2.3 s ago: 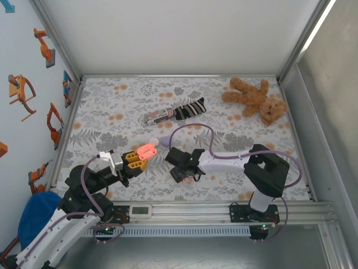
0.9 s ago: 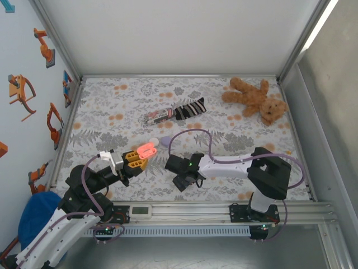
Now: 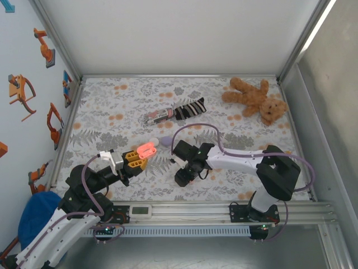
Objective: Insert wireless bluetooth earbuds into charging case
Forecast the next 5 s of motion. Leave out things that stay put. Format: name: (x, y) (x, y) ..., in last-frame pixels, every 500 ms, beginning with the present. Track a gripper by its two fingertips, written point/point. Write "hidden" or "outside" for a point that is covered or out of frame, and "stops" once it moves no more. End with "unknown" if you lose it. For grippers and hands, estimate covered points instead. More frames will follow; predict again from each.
pink earbud charging case: (147, 151) (148, 151) (148, 151) (148, 151) (148, 150) (148, 150) (153, 146) (159, 142) stops
pink wireless earbud: hidden hidden hidden hidden hidden hidden hidden (175, 137) (169, 136) (159, 138) hidden
robot's left gripper: (144, 154)/(146, 158) (144, 154)/(146, 158) (145, 154)/(147, 158) (145, 154)/(147, 158) (145, 154)/(147, 158) (145, 154)/(146, 157) (150, 150)/(152, 153) (158, 145)/(159, 148) stops
robot's right gripper: (179, 181)/(187, 174) (180, 183)/(186, 178) (181, 183)/(185, 180) (181, 183)/(184, 180) (181, 181)/(183, 179) (182, 176)/(184, 174) (182, 153)/(185, 150) (178, 139)/(180, 136) (169, 137)/(171, 133) (160, 139)/(162, 135) (157, 140)/(158, 136)

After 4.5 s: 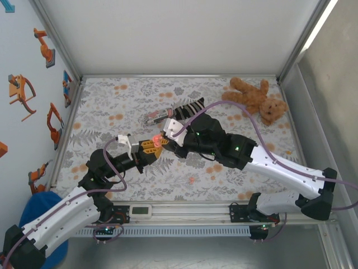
pink earbud charging case: (161, 140) (161, 141) (161, 141) (160, 141) (160, 142) (158, 141) (155, 138) (154, 133) (157, 127) (161, 124) (165, 123)
pink wireless earbud: (159, 138) hidden hidden hidden hidden (156, 144) (152, 141) (151, 137) (155, 130) (159, 127) (163, 126)
robot's left gripper: (160, 145)/(161, 148) (160, 145)/(161, 148) (159, 145)/(161, 149) (159, 145)/(161, 149) (159, 146)/(160, 150) (157, 147)/(159, 150) (154, 146)/(156, 149) (150, 135)/(153, 138) (155, 131)/(157, 134) (159, 128)/(162, 131) (164, 128)/(166, 131)
robot's right gripper: (160, 139)/(162, 135) (157, 140)/(158, 136) (156, 145)/(158, 138) (157, 142)/(165, 125) (170, 136)/(187, 116) (182, 136)/(201, 122) (197, 138)/(217, 132) (198, 148)/(216, 144) (202, 160)/(217, 158) (191, 171)/(207, 168) (179, 172)/(195, 169)

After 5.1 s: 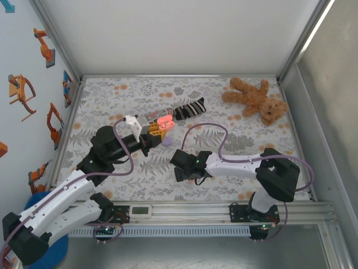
pink earbud charging case: (166, 123) (166, 123) (166, 124) (167, 124) (167, 125) (168, 125) (168, 126) (167, 126) (168, 124) (173, 121) (177, 115)
pink wireless earbud: (163, 126) (163, 126) (164, 127) (164, 127) (164, 127) (165, 128) (165, 128) (165, 128) (165, 126) (170, 123) (174, 116)
robot's left gripper: (163, 127)/(165, 131) (164, 128)/(166, 131) (164, 128)/(166, 131) (165, 129)/(167, 132) (165, 129)/(167, 132) (165, 129)/(167, 132) (165, 129)/(168, 132) (165, 130)/(167, 133) (165, 128)/(168, 131) (171, 126)/(173, 128) (176, 118)/(177, 121)
robot's right gripper: (180, 173)/(196, 170) (189, 180)/(203, 177) (192, 181)/(204, 178) (190, 180)/(202, 177) (188, 177)/(197, 175) (188, 178)/(195, 176) (190, 178)/(194, 177) (191, 177)/(195, 176) (190, 158)/(194, 156) (198, 128)/(202, 126) (196, 102)/(201, 100)

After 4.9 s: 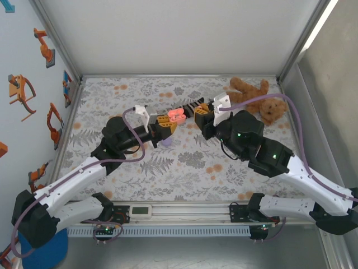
pink earbud charging case: (177, 117) (178, 106) (178, 106) (178, 106) (178, 105) (178, 105) (178, 106) (179, 107) (179, 109) (180, 112) (179, 113)
pink wireless earbud: (173, 118) (175, 108) (175, 108) (174, 107) (174, 107) (174, 107) (174, 107) (175, 109) (176, 111) (176, 114) hidden
pink wireless earbud: hidden (196, 99) (189, 100) (185, 102) (181, 103) (181, 104) (181, 105) hidden hidden (182, 113) hidden
robot's left gripper: (175, 121)/(177, 124) (177, 111)/(178, 115) (177, 111)/(178, 114) (177, 111)/(178, 114) (176, 110)/(178, 113) (177, 110)/(178, 113) (177, 111)/(178, 113) (178, 112)/(179, 115) (178, 118)/(179, 121) stops
robot's right gripper: (197, 107)/(201, 105) (195, 99)/(199, 96) (188, 100)/(193, 97) (182, 101)/(187, 98) (184, 99)/(188, 97) (182, 99)/(186, 96) (182, 101)/(187, 98) (178, 101)/(188, 95) (189, 93)/(206, 87) (183, 114)/(196, 108) (175, 114)/(184, 110)

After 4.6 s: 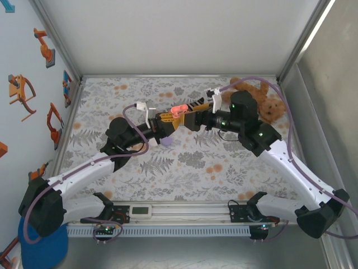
pink earbud charging case: (180, 112) (179, 114) (179, 116) (179, 120) (181, 129) (182, 139) (186, 144) stops
robot's left gripper: (179, 118)/(180, 120) (180, 119)/(181, 121) (180, 119)/(181, 122) (178, 118)/(179, 121) (178, 135)/(179, 136) (180, 145)/(183, 145) (182, 144)/(186, 144) (174, 137)/(183, 138) (135, 121)/(153, 121) (101, 130)/(121, 126) (99, 127)/(119, 124)
robot's right gripper: (181, 114)/(193, 109) (174, 113)/(183, 109) (176, 113)/(184, 108) (181, 114)/(189, 108) (194, 116)/(208, 112) (206, 125)/(221, 125) (213, 128)/(227, 130) (224, 126)/(239, 129) (245, 126)/(264, 131) (244, 130)/(263, 134) (245, 122)/(264, 126)

